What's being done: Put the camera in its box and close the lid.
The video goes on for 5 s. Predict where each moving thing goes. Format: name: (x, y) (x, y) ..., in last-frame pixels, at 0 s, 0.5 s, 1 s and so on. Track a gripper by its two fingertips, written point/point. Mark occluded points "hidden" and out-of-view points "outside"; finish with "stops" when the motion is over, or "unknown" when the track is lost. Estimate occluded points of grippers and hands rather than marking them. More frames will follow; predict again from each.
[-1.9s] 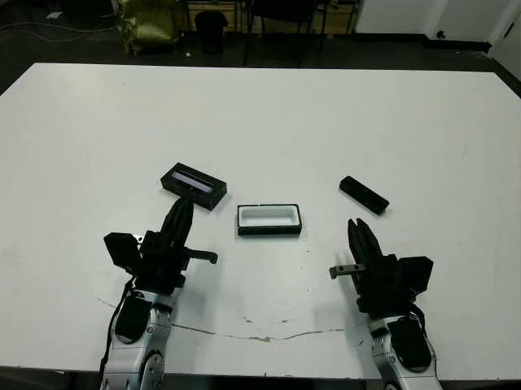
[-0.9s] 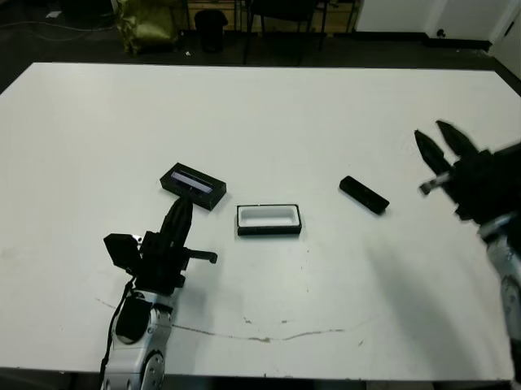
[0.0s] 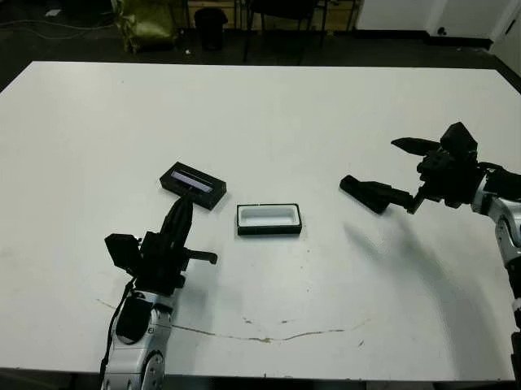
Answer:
slim black camera: (364, 195) (364, 195) (364, 195) (364, 195) (364, 195) (364, 195) (364, 195) (363, 196) (361, 197) (356, 201) (339, 200)
right gripper: (358, 183)/(391, 142) (360, 187)/(388, 152) (355, 198)/(384, 166) (349, 210)/(379, 181) (349, 206)/(375, 184) (349, 203)/(372, 181) (348, 205)/(369, 180) (347, 209)/(367, 186) (344, 212)/(363, 195) (338, 219)/(358, 202) (333, 225)/(343, 217)

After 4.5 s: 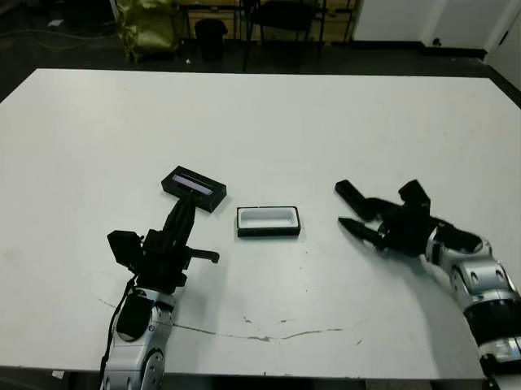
slim black camera: (356, 201) (339, 200) (336, 200) (336, 200) (336, 200) hidden hidden hidden (336, 200) stops
right gripper: (338, 219)/(358, 202) (333, 225)/(343, 217) (343, 218)/(350, 212) (356, 207)/(363, 203) (310, 199)/(343, 193) (305, 174)/(359, 177) (315, 152)/(380, 164) (320, 153)/(384, 168) (316, 168)/(374, 182) (313, 180)/(368, 191) (313, 181)/(366, 196)

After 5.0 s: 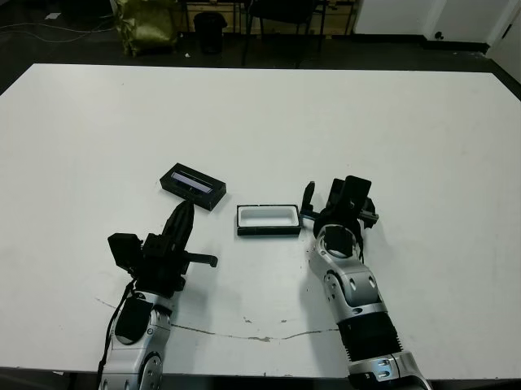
slim black camera: (336, 200) (336, 200) (337, 200) (338, 200) (340, 191) (346, 178) (328, 151) (295, 163) (277, 183) (270, 197) (268, 201)
right gripper: (313, 181)/(366, 196) (324, 185)/(357, 194) (328, 185)/(353, 193) (331, 185)/(350, 191) (331, 181)/(352, 181) (332, 173)/(354, 163) (317, 154)/(328, 133) (284, 168)/(288, 147) (267, 189)/(269, 169) (260, 202)/(261, 183) (258, 206)/(259, 187)

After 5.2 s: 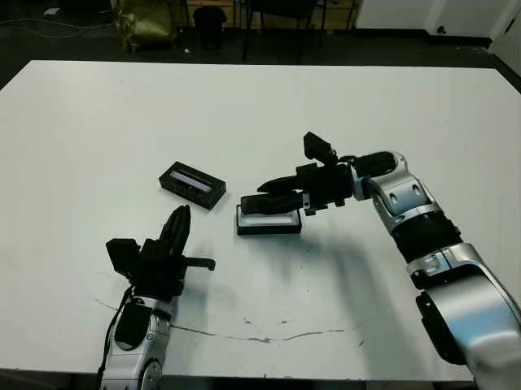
slim black camera: (266, 204) (265, 213) (263, 213) (263, 213) (267, 215) (268, 216) (264, 216) (267, 215) stops
left gripper: (182, 206)/(189, 206) (182, 206)/(189, 206) (181, 206)/(188, 206) (182, 207)/(189, 207) (182, 207)/(189, 207) (182, 206)/(189, 206) (182, 207)/(189, 207) (180, 207)/(188, 207) (180, 207)/(188, 207) (181, 207)/(188, 207) (176, 196)/(183, 196)
right gripper: (256, 209)/(257, 189) (254, 219)/(255, 199) (252, 219)/(253, 200) (253, 220)/(254, 201) (258, 222)/(259, 202) (260, 223)/(261, 204) (254, 225)/(254, 204) (248, 238)/(243, 210) (263, 232)/(260, 193) (284, 220)/(284, 169) (306, 205)/(314, 157)

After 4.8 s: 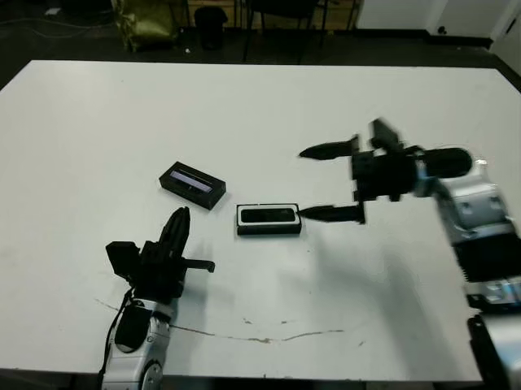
black box lid with label: (193, 186) (193, 186) (193, 186) (193, 186) (193, 186) (193, 186) (193, 186) (192, 188) (190, 190) (186, 194) (181, 198)
left gripper: (181, 207)/(188, 207) (168, 178)/(176, 179) (181, 122)/(188, 126) (218, 87)/(222, 94) (224, 134)/(225, 139) (220, 155)/(217, 159) (218, 161)/(213, 165) (217, 175)/(212, 179) (216, 187)/(211, 191) (214, 195)/(209, 198) (213, 202)/(208, 206)
right gripper: (296, 213)/(299, 154) (320, 194)/(338, 161) (333, 188)/(352, 176) (333, 198)/(341, 193) (338, 203)/(345, 198) (340, 207)/(347, 203) (340, 210)/(347, 205) (340, 211)/(347, 207) (342, 211)/(349, 207) stops

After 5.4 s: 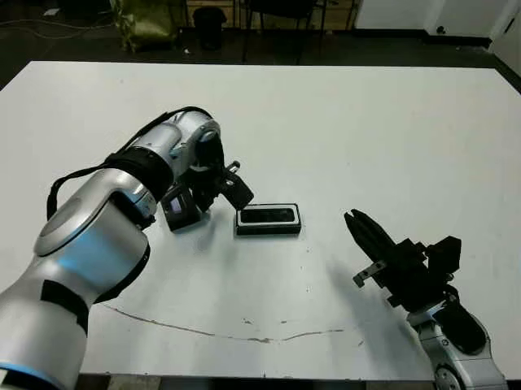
black box lid with label: (175, 202) (167, 204) (164, 204) stops
left gripper: (208, 207)/(203, 210) (195, 217)/(190, 220) (217, 210)/(212, 215) (256, 151)/(255, 158) (220, 120)/(224, 125) (147, 176)/(165, 176) (135, 184)/(181, 187) (125, 180)/(191, 182) (118, 174)/(186, 173) (128, 177)/(195, 177) (130, 184)/(194, 187)
right gripper: (345, 213)/(352, 209) (344, 214)/(351, 210) (343, 215)/(350, 211) (340, 218)/(347, 214) (334, 222)/(341, 219) (325, 228)/(332, 224) (323, 231)/(329, 228) (321, 233)/(327, 229) stops

